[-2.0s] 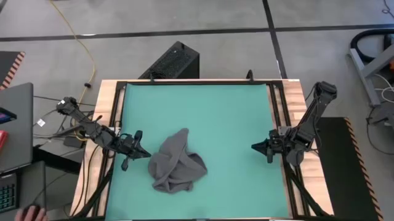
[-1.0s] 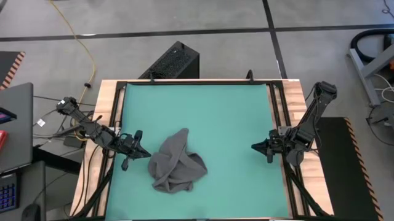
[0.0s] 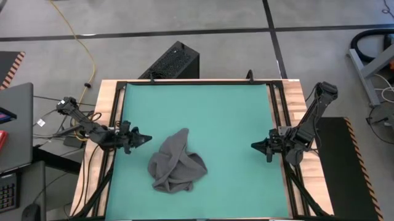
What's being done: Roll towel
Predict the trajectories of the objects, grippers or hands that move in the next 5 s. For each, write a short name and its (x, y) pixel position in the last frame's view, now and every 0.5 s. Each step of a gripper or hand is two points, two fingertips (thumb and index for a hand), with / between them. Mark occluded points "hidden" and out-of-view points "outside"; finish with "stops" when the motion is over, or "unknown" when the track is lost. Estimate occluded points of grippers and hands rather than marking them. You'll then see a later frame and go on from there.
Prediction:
robot's left gripper: (151, 138)/(151, 138) (152, 139)/(152, 141) (169, 174)/(170, 177) (172, 171)/(172, 174) (175, 163)/(176, 166) (184, 171)/(185, 175) (181, 162)/(183, 165) (149, 112)/(152, 115) (161, 137)/(161, 138) (174, 158)/(174, 161) (181, 170)/(182, 172)

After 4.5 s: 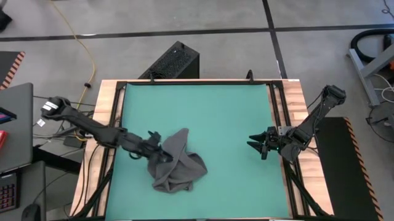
robot's left gripper: (174, 158)/(174, 161) (181, 170)/(182, 172) (181, 169)/(183, 170) (177, 155)/(178, 157) (169, 154)/(170, 160) (171, 152)/(172, 163) (176, 155)/(179, 165) (180, 156)/(184, 165) (180, 153)/(184, 163) (179, 156)/(184, 165) (178, 159)/(183, 168)

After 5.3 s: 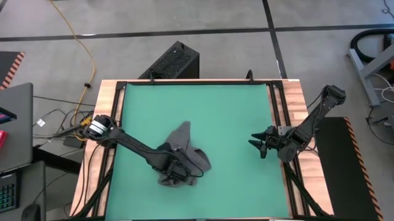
grey towel: (180, 158) (180, 158) (180, 158) (180, 158) (180, 158) (180, 158) (185, 154) (190, 150) (195, 145) (193, 149) (193, 149)
robot's left gripper: (176, 157)/(179, 164) (185, 155)/(185, 156) (185, 156)/(187, 161) (186, 150)/(189, 160) (181, 151)/(184, 160) (180, 152)/(180, 152) (183, 140)/(183, 140) (187, 125)/(187, 125) (181, 112)/(181, 112) (180, 116)/(180, 116) (177, 116)/(177, 116)
robot's right gripper: (248, 141)/(251, 135) (247, 141)/(250, 136) (247, 141)/(250, 135) (247, 141)/(250, 135) (247, 141)/(250, 135) (247, 141)/(250, 135) (244, 140)/(246, 133) (237, 134)/(239, 125) (221, 126)/(224, 116) (207, 126)/(209, 118) (199, 130)/(200, 122)

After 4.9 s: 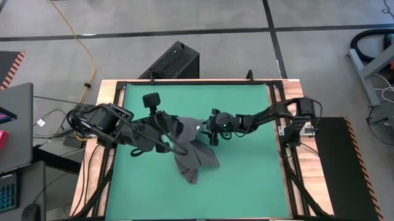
grey towel: (193, 149) (193, 149) (195, 138) (199, 118) (201, 79) (201, 52) (205, 50) (205, 43) (211, 59) (205, 98) (195, 135)
hand on the left: outside outside outside outside outside outside (103, 216)/(116, 199) (96, 217)/(107, 200) outside outside outside
robot's left gripper: (178, 116)/(178, 116) (176, 116)/(176, 116) (175, 105)/(175, 105) (179, 78)/(179, 78) (182, 20)/(182, 20) (181, 7)/(181, 7) outside outside (178, 24)/(178, 24) (168, 105)/(168, 105) (158, 154)/(158, 154)
robot's right gripper: (200, 132)/(201, 123) (195, 125)/(196, 119) (200, 110)/(200, 110) (225, 74)/(225, 74) (245, 21)/(245, 21) (239, 7)/(239, 7) outside outside (249, 27)/(249, 26) (237, 108)/(237, 108) (240, 149)/(240, 149)

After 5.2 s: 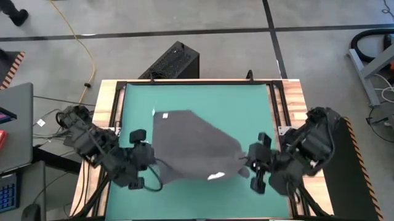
grey towel: (193, 148) (192, 113) (191, 79) (195, 78) (199, 125) (195, 151) (191, 157) (186, 163) (184, 165) (184, 161) (184, 161)
robot's left gripper: (158, 158)/(158, 158) (147, 80)/(147, 80) (147, 10)/(147, 10) (161, 67)/(161, 67) (161, 151)/(161, 151) (152, 186)/(152, 186) (139, 201)/(139, 201) (138, 208)/(138, 208) (130, 213)/(130, 213) (136, 196)/(136, 196) (138, 184)/(139, 188)
robot's right gripper: (236, 159)/(236, 158) (229, 77)/(229, 77) (251, 2)/(251, 1) (240, 64)/(240, 64) (229, 149)/(230, 149) (231, 191)/(231, 191) (238, 196)/(238, 195) (227, 202)/(228, 202) (225, 201)/(225, 201) (219, 174)/(220, 173) (216, 164)/(220, 160)

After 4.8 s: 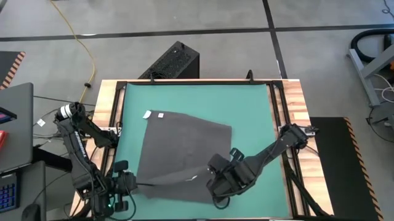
robot's left gripper: (137, 186)/(137, 187) (145, 179)/(145, 183) (158, 177)/(158, 180) (167, 164)/(167, 167) (171, 161)/(171, 164) (175, 159)/(175, 162) (179, 156)/(180, 158) (180, 154)/(180, 157) (180, 156)/(181, 159) (182, 159)/(183, 162) (154, 187)/(153, 188)
robot's right gripper: (217, 166)/(218, 165) (218, 148)/(225, 142) (228, 128)/(236, 127) (228, 126)/(236, 126) (231, 126)/(234, 119) (233, 131)/(235, 124) (230, 132)/(231, 126) (228, 126)/(230, 121) (229, 112)/(231, 108) (224, 127)/(225, 122) (226, 167)/(226, 163)

